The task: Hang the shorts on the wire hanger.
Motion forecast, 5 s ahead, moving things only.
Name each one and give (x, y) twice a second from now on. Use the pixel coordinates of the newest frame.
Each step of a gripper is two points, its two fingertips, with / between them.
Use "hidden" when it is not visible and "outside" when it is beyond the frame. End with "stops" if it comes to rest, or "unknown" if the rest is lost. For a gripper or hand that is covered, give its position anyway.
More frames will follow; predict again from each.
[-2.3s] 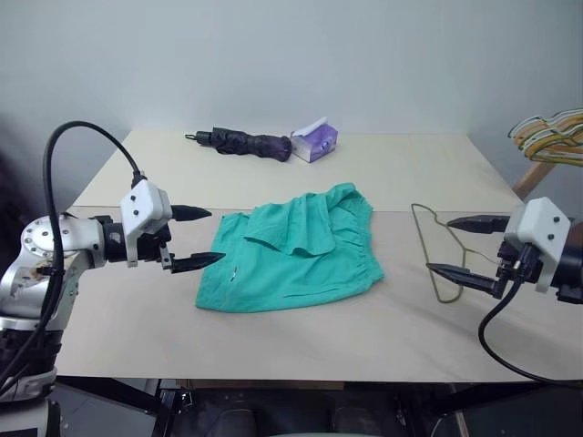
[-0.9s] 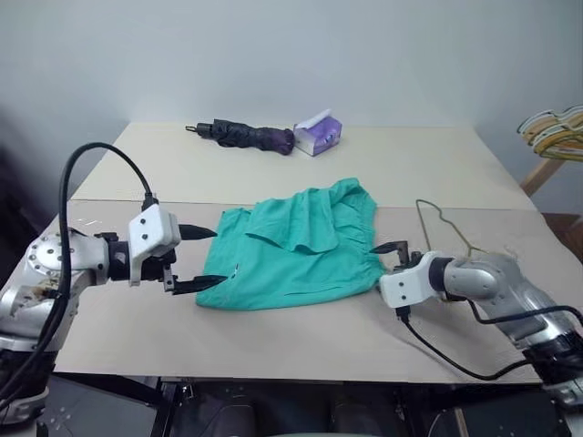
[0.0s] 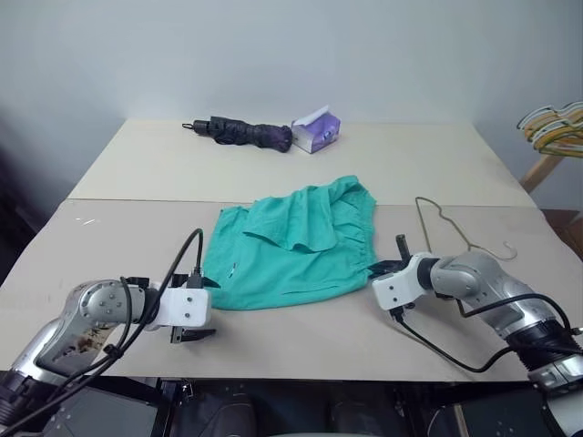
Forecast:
turquoise shorts: (293, 249) (294, 247) (294, 245) (292, 255) (293, 197) (304, 109) (299, 149) (288, 234) (282, 263) (283, 278) (282, 281)
olive green wire hanger: (453, 248) (453, 248) (453, 248) (453, 248) (453, 244) (454, 242) (440, 239) (429, 236) (435, 236) (443, 239) (441, 237)
left gripper: (220, 287)/(217, 330) (215, 277)/(213, 306) (208, 269)/(209, 277) (193, 279)/(193, 284) (198, 171)/(199, 174) (196, 57)/(197, 60) (188, 156)/(189, 160) (189, 313)/(189, 317) (179, 374)/(179, 377) (177, 353)/(154, 389) (229, 284)/(213, 329)
right gripper: (367, 268)/(369, 276) (367, 269)/(368, 277) (367, 270)/(367, 279) (374, 283)/(376, 290) (365, 171)/(366, 176) (387, 66)/(386, 71) (391, 149)/(392, 154) (378, 268)/(381, 274) (376, 286)/(380, 292) (391, 277)/(396, 312) (416, 269)/(417, 299)

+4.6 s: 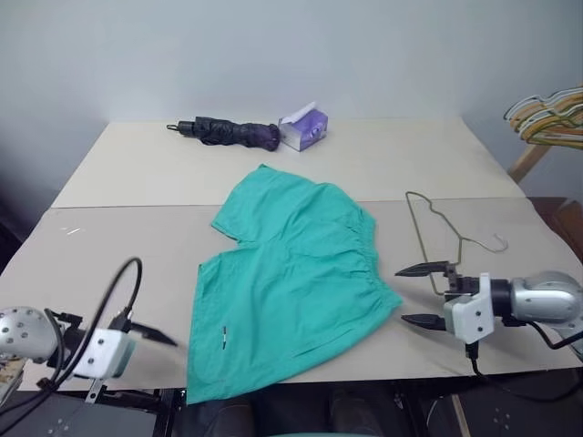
turquoise shorts: (284, 280) (282, 281) (278, 281) (281, 281) (272, 289) (259, 292) (254, 294) (252, 295) (253, 294) (259, 291) (265, 289)
olive green wire hanger: (445, 239) (440, 237) (435, 235) (428, 237) (391, 164) (359, 148) (352, 147) (325, 169) (293, 211) (306, 211) (319, 210)
left gripper: (178, 345)/(148, 390) (241, 269)/(229, 314) (293, 209)/(296, 254) (289, 208)/(292, 251) (280, 154)/(295, 185) (295, 190)/(306, 218) (300, 214)/(304, 222) (271, 221)/(272, 225) (235, 234)/(235, 238) (245, 235)/(245, 239) (255, 237)/(255, 241)
right gripper: (394, 274)/(401, 317) (422, 267)/(421, 295) (438, 267)/(436, 270) (447, 266)/(445, 270) (441, 166)/(440, 170) (414, 138)/(412, 144) (409, 131)/(406, 137) (409, 148)/(401, 177) (405, 178)/(394, 229) (388, 204)/(381, 236) (370, 229)/(367, 242)

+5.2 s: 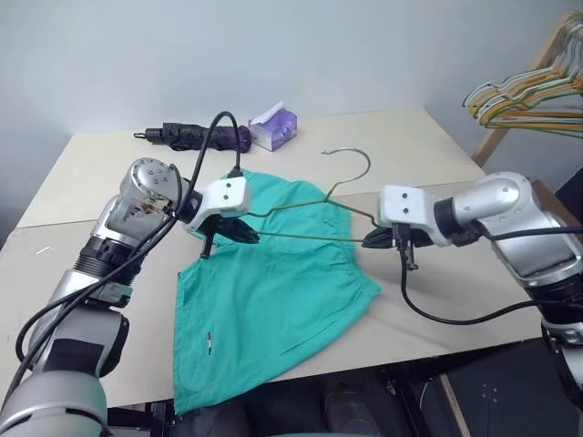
turquoise shorts: (268, 288) (269, 286) (268, 284) (272, 281) (276, 279) (279, 278) (286, 275) (289, 268) (281, 267) (269, 274) (257, 281)
olive green wire hanger: (324, 210) (378, 231) (440, 260) (429, 258) (412, 248) (402, 245) (397, 227) (398, 197) (376, 183) (353, 186) (329, 188)
left gripper: (259, 238)/(259, 241) (262, 224)/(263, 243) (262, 211)/(266, 245) (259, 211)/(264, 248) (256, 213)/(261, 250) (253, 214)/(259, 250) (249, 210)/(257, 247) (247, 203)/(255, 240) (249, 188)/(258, 217) (259, 199)/(265, 215) (270, 209)/(272, 214)
right gripper: (363, 239)/(362, 245) (400, 273)/(399, 277) (442, 310)/(442, 313) (430, 310)/(430, 312) (419, 300)/(419, 303) (414, 294)/(414, 297) (408, 277)/(408, 281) (409, 249)/(409, 252) (399, 234)/(398, 238) (383, 233)/(382, 237) (368, 231)/(366, 237)

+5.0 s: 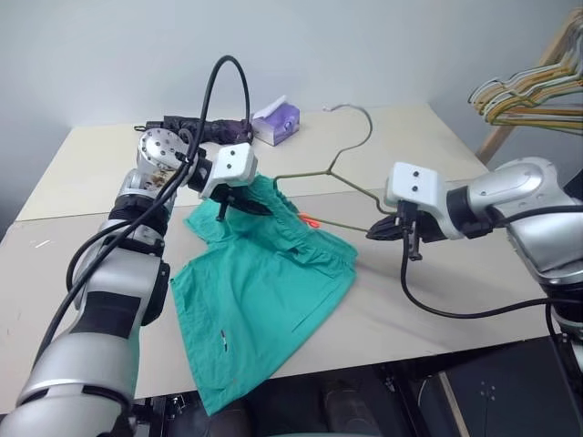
turquoise shorts: (257, 281) (255, 284) (255, 286) (251, 290) (250, 288) (248, 286) (249, 287) (260, 288) (278, 288) (283, 289) (283, 289)
olive green wire hanger: (329, 188) (332, 185) (342, 192) (316, 208) (313, 190) (310, 172) (308, 170) (302, 180) (294, 196) (286, 206) (278, 221)
left gripper: (270, 209)/(272, 214) (271, 209)/(274, 212) (272, 215)/(275, 219) (252, 233)/(255, 236) (251, 222)/(253, 225) (249, 211)/(252, 214) (248, 210)/(251, 213) (244, 217)/(246, 221) (237, 227)/(239, 230) (229, 229)/(230, 232) (216, 228)/(218, 232)
right gripper: (368, 231)/(366, 237) (377, 220)/(371, 237) (393, 219)/(379, 255) (397, 205)/(377, 235) (370, 227)/(349, 249) (343, 249)/(322, 263) (330, 255)/(318, 261) (342, 253)/(339, 256) (367, 249)/(365, 252) (367, 249)/(365, 252) (363, 247)/(361, 250)

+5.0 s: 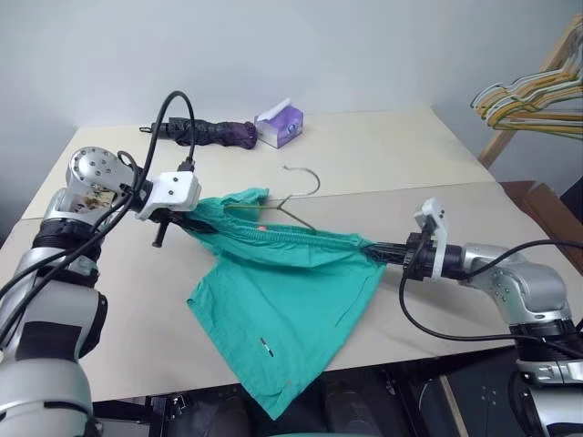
turquoise shorts: (283, 289) (289, 281) (300, 273) (312, 266) (326, 266) (329, 266) (338, 270) (361, 279) (429, 257) (502, 229) (515, 243)
olive green wire hanger: (278, 221) (284, 210) (293, 196) (304, 188) (317, 182) (318, 180) (347, 177) (406, 194) (487, 192) hidden hidden
left gripper: (216, 228)/(218, 232) (226, 228)/(227, 231) (238, 223)/(240, 227) (249, 218)/(251, 221) (260, 212)/(263, 216) (261, 210)/(263, 214) (259, 166)/(267, 205) (254, 117)/(270, 152) (296, 97)/(318, 130) (295, 69)/(323, 98) (297, 63)/(326, 93)
right gripper: (363, 247)/(361, 250) (367, 231)/(365, 235) (378, 202)/(372, 218) (395, 171)/(383, 207) (377, 192)/(366, 220) (369, 212)/(364, 219) (388, 233)/(384, 238) (420, 257)/(418, 261) (495, 238)/(492, 242) (558, 198)/(555, 203) outside

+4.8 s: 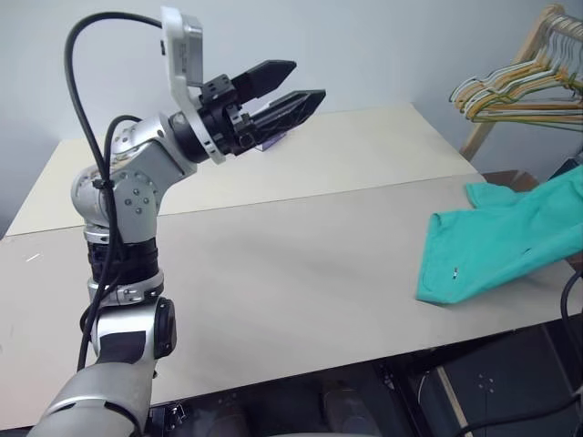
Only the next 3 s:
turquoise shorts: (515, 239) (516, 249) (515, 251) (514, 253) (511, 251) (520, 263) (545, 295)
left gripper: (297, 64)/(326, 92) (296, 63)/(325, 94) (294, 64)/(324, 96) (293, 66)/(322, 99) (277, 93)/(305, 128) (239, 167)/(261, 205) (228, 205)/(246, 245)
right gripper: outside outside outside outside outside (410, 149)/(383, 182) (382, 173)/(366, 207)

